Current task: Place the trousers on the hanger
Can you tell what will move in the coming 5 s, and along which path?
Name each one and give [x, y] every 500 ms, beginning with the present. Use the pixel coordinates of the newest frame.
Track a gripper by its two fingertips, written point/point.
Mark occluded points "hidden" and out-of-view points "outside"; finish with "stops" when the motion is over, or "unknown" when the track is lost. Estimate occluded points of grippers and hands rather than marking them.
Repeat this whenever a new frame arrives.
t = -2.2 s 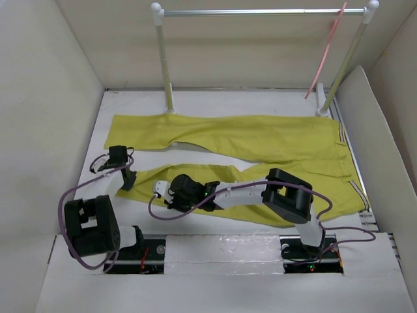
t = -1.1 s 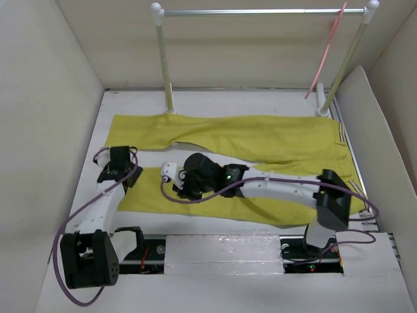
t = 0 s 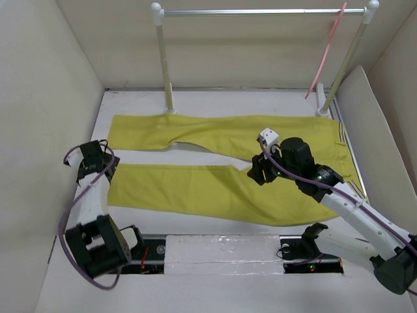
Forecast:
yellow trousers: [249, 166] [248, 165] [247, 163] [246, 163] [245, 163] [246, 162] [248, 162] [248, 162] [249, 160] [243, 148] [238, 138]
robot's left gripper: [104, 183]/[113, 165] [122, 181]/[125, 177] [107, 176]/[108, 175] [97, 195]/[103, 179] [97, 200]/[98, 196] [96, 164]/[96, 162] [107, 152]/[107, 150] [110, 146]/[110, 144] [105, 147]/[105, 146] [98, 151]/[99, 149] [98, 121]/[99, 120]
robot's right gripper: [247, 174]/[255, 166] [240, 185]/[246, 177] [241, 169]/[250, 160] [249, 174]/[250, 174] [258, 184]/[265, 178] [293, 184]/[306, 186] [342, 197]/[352, 207] [329, 206]/[336, 217] [331, 205]/[332, 207] [345, 184]/[345, 184] [336, 110]/[336, 110]

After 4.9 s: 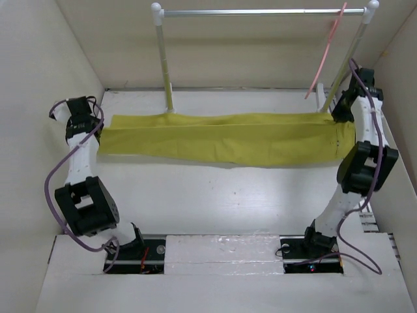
yellow trousers: [238, 138] [236, 136] [236, 136] [236, 136] [236, 139] [234, 160] [231, 167] [232, 167] [232, 167] [243, 170] [260, 172]
robot's left gripper: [95, 129]/[95, 127] [99, 124]/[110, 110] [109, 163]/[119, 147] [115, 154]/[123, 139] [116, 144]/[117, 143] [99, 175]/[100, 173] [126, 150]/[137, 140] [205, 169]/[206, 168] [200, 166]/[201, 165] [213, 183]/[215, 183] [256, 197]/[258, 197]
robot's right gripper: [339, 122]/[339, 122] [329, 116]/[343, 124] [323, 141]/[326, 142] [311, 150]/[319, 160] [315, 151]/[315, 151] [318, 173]/[318, 173] [320, 174]/[332, 187] [332, 169]/[340, 183] [339, 170]/[339, 170] [349, 129]/[349, 129] [346, 109]/[346, 109]

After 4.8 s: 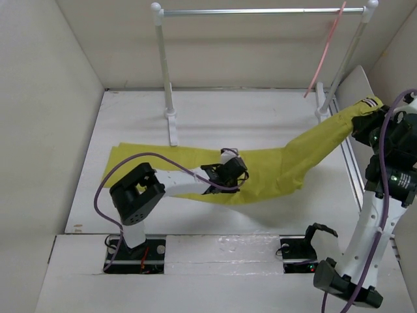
yellow trousers: [254, 172] [266, 171] [222, 166] [196, 181] stops
robot's left gripper: [233, 188]/[235, 188] [249, 193]/[250, 193] [128, 134]/[129, 133] [103, 116]/[110, 110] [154, 166]/[160, 161] [137, 155]/[142, 149] [157, 167]/[162, 162] [165, 131]/[167, 130] [209, 142]/[213, 142] [210, 151]/[215, 151] [223, 133]/[234, 132]
robot's right gripper: [357, 117]/[357, 117] [317, 110]/[317, 110] [210, 109]/[210, 109] [144, 185]/[156, 173] [232, 183]/[232, 183] [251, 177]/[257, 176] [249, 172]/[249, 172] [244, 106]/[244, 106] [327, 59]/[351, 57] [324, 85]/[326, 85] [335, 77]/[335, 77]

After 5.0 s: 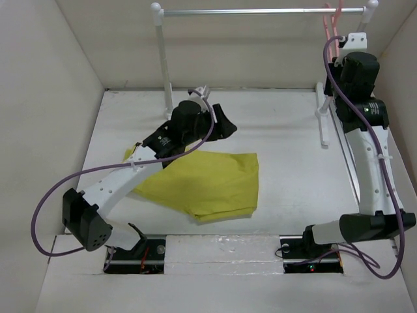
pink hanger: [334, 49] [299, 97] [282, 122] [276, 128] [274, 131] [273, 133] [274, 137] [271, 149] [264, 166] [259, 176] [256, 180]
robot's left gripper: [225, 129]/[236, 128] [267, 112]/[282, 112] [272, 127]/[286, 126] [266, 123]/[280, 122] [271, 121]/[284, 119] [270, 123]/[285, 121] [279, 125]/[281, 124] [268, 145]/[270, 144] [260, 161]/[262, 160] [253, 178]/[254, 177] [248, 178]/[249, 178]
robot's right gripper: [336, 78]/[336, 78] [308, 129]/[308, 129] [290, 144]/[290, 144] [288, 149]/[288, 149] [288, 151]/[288, 151] [286, 151]/[286, 151] [285, 156]/[285, 156] [274, 172]/[290, 164] [271, 170]/[273, 169] [259, 180]/[264, 178] [250, 180]/[260, 177]

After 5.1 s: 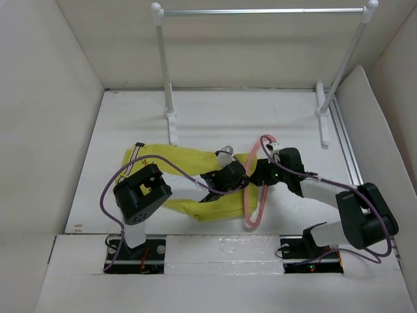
yellow trousers: [195, 181] [202, 181] [225, 170] [229, 166] [235, 168] [242, 171] [240, 168] [239, 155] stops
pink hanger: [255, 180] [250, 175] [241, 177] [235, 172] [237, 170] [239, 167] [240, 156] [246, 133] stops
robot's left gripper: [247, 179]/[249, 178] [241, 174]/[243, 173] [232, 177]/[234, 176] [228, 172]/[230, 172] [227, 175]/[229, 175] [236, 164]/[238, 164] [241, 151]/[243, 151] [246, 125]/[249, 125] stops
robot's right gripper: [249, 180]/[258, 178] [258, 175]/[258, 175] [288, 161]/[288, 161] [293, 159]/[293, 159] [304, 142]/[304, 142] [294, 161]/[305, 162] [262, 160]/[274, 152] [241, 157]/[251, 149] [233, 160]/[241, 153] [234, 160]/[241, 150] [230, 157]/[237, 150]

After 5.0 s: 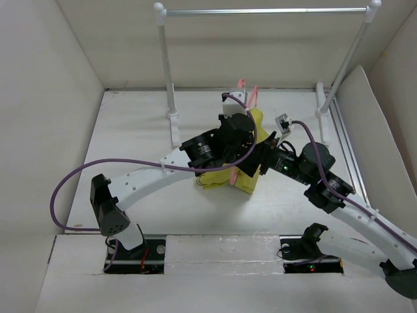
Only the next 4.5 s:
yellow trousers: [238, 155] [240, 154] [243, 128] [247, 120] [254, 113] [313, 83] [311, 80] [320, 84] [314, 84] [314, 85]
pink hanger: [244, 132] [245, 130] [242, 116] [247, 106] [260, 92] [316, 54] [329, 50] stops
robot's left gripper: [244, 123]/[247, 123] [246, 121]/[249, 121] [242, 117]/[245, 116] [245, 104]/[255, 103] [221, 78]/[251, 75] [196, 110]/[225, 108] [191, 130]/[219, 128] [189, 133]/[217, 130] [188, 136]/[215, 132] [197, 131]/[225, 128]
robot's right gripper: [230, 157]/[237, 150] [226, 161]/[235, 156] [230, 157]/[231, 156] [233, 142]/[235, 142] [249, 122]/[250, 122] [294, 77]/[295, 78] [310, 67]/[310, 69] [313, 67]/[313, 69] [316, 66]/[319, 72] [330, 78]/[343, 82]

